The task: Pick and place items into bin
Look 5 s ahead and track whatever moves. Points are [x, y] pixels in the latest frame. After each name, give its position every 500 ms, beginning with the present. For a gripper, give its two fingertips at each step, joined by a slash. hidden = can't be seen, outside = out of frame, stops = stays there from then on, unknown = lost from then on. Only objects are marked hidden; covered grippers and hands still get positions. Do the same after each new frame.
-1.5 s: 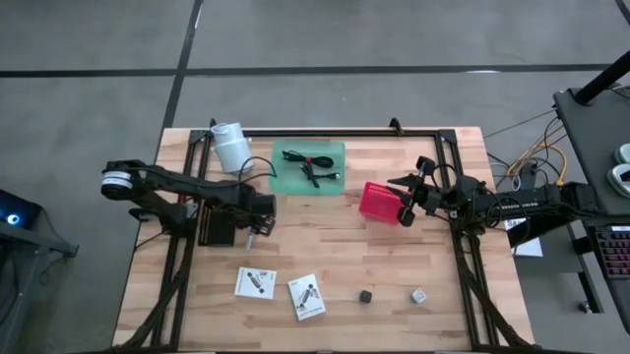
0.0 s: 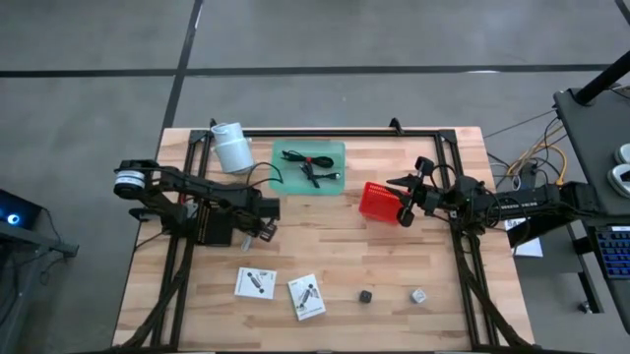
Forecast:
white coiled cable: [248, 238] hidden hidden hidden [308, 166] stops
robot's left gripper: [249, 232]/[253, 234] [264, 231]/[265, 231] [291, 192]/[291, 193] [293, 159]/[294, 160] [297, 153]/[299, 156] [316, 169]/[318, 179] [313, 181]/[315, 194] [295, 196]/[295, 198] [293, 196]/[293, 197] stops
robot's right gripper: [384, 185]/[385, 182] [384, 185]/[385, 182] [384, 185]/[385, 182] [384, 185]/[385, 182] [384, 185]/[385, 182] [384, 185]/[385, 182] [384, 185]/[385, 182] [383, 190]/[384, 186] [386, 214]/[384, 198] [378, 238]/[376, 221] [371, 262]/[374, 248]

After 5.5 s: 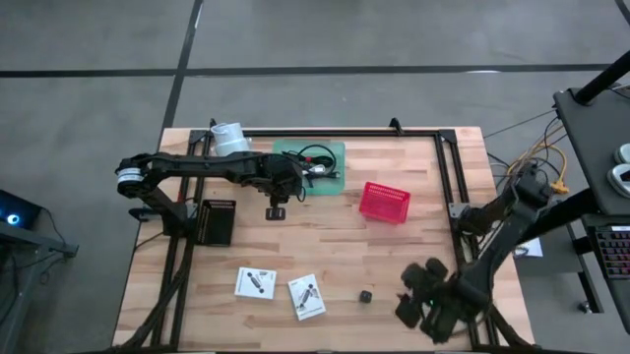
white and blue charger cube: hidden hidden hidden hidden hidden [393, 251] [386, 216] hidden [377, 206] [368, 206] [368, 206]
robot's right gripper: [397, 295]/[406, 283] [414, 298]/[426, 288] [412, 299]/[425, 288] [414, 299]/[425, 289] [418, 297]/[424, 292] [393, 264]/[399, 257] [385, 214]/[391, 208] [385, 211]/[390, 204] [387, 212]/[395, 199] [369, 223]/[373, 209] [376, 287]/[373, 271]

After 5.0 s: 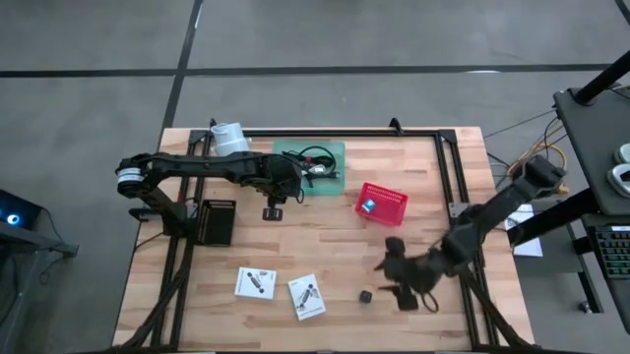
black charger cube: [365, 297] [365, 297] [365, 297] [364, 296] [372, 267] [382, 231] [390, 202] hidden hidden hidden hidden
robot's left gripper: [287, 196]/[287, 197] [287, 196]/[287, 197] [287, 196]/[287, 197] [287, 196]/[287, 197] [279, 198]/[279, 199] [277, 198]/[277, 199] [277, 197]/[277, 198] [284, 195]/[284, 196] [294, 200]/[293, 201] [300, 206]/[299, 214] [285, 234]/[285, 245]
robot's right gripper: [376, 287]/[373, 271] [369, 303]/[369, 284] [364, 310]/[364, 290] [363, 302]/[363, 291] [360, 264]/[363, 255] [386, 211]/[391, 205] [384, 208]/[393, 198] [363, 201]/[373, 189] [360, 216]/[363, 200] [358, 214]/[362, 198] [357, 198]/[363, 183]

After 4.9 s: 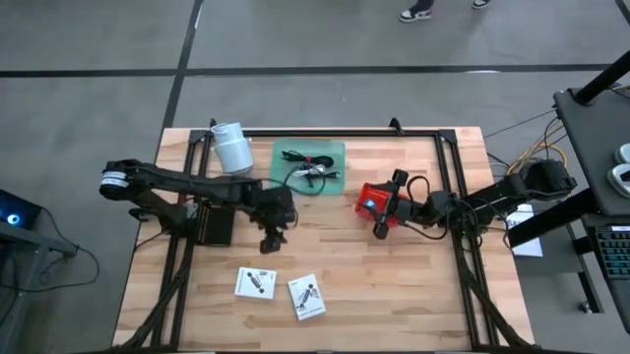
white product box: [256, 283] [256, 283] [256, 283] [256, 283] [256, 283] [250, 287] [254, 264] [258, 242] [235, 229] [224, 225] [219, 222]
robot's left gripper: [287, 230]/[287, 241] [279, 247]/[279, 259] [268, 259]/[267, 272] [264, 262]/[264, 274] [262, 266]/[262, 275] [257, 276]/[257, 276] [262, 262]/[262, 262] [255, 227]/[256, 227] [229, 214]/[229, 214] [216, 212]/[216, 212] [206, 212]/[206, 212]

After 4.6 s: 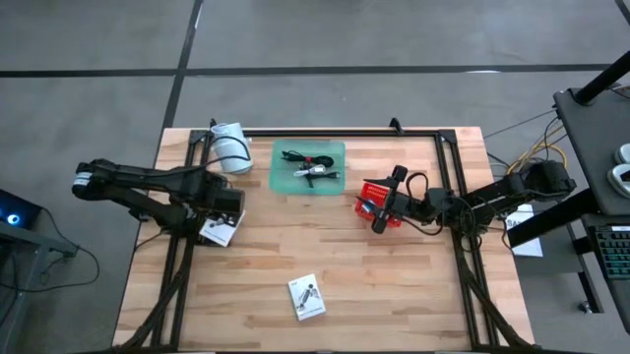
white product box: [222, 224] [218, 222] [213, 220] [209, 218] [212, 220] [213, 220] [213, 220] [213, 220] [212, 220] [211, 224] [213, 230]
robot's left gripper: [215, 211]/[215, 211] [204, 211]/[204, 211] [202, 207]/[202, 207] [200, 208]/[202, 209] [201, 209]/[207, 211] [204, 194]/[210, 197] [204, 196]/[204, 197] [210, 197]/[210, 197] [210, 195]/[210, 195] [214, 202]/[214, 202] [209, 204]/[209, 204]

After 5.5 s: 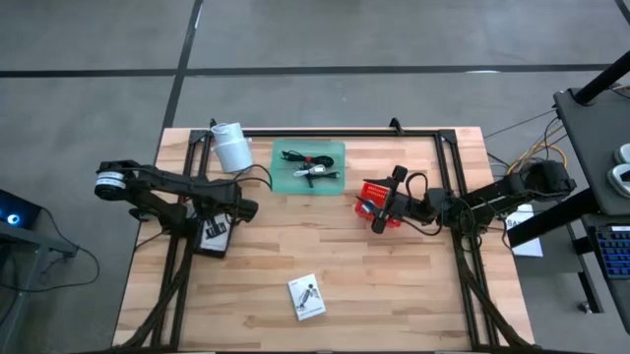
white product box: [306, 297] [306, 297] [306, 297] [306, 297] [306, 297] [306, 297] [306, 297] [306, 299] [308, 291] [307, 265] [296, 260]
robot's left gripper: [200, 209]/[200, 209] [225, 214]/[225, 214] [287, 227]/[287, 228] [311, 251]/[305, 263] [318, 270]/[311, 279] [322, 283]/[315, 292] [323, 286]/[316, 294] [318, 293]/[314, 296] [315, 281]/[314, 282] [306, 254]/[306, 255] [293, 248]/[294, 249]

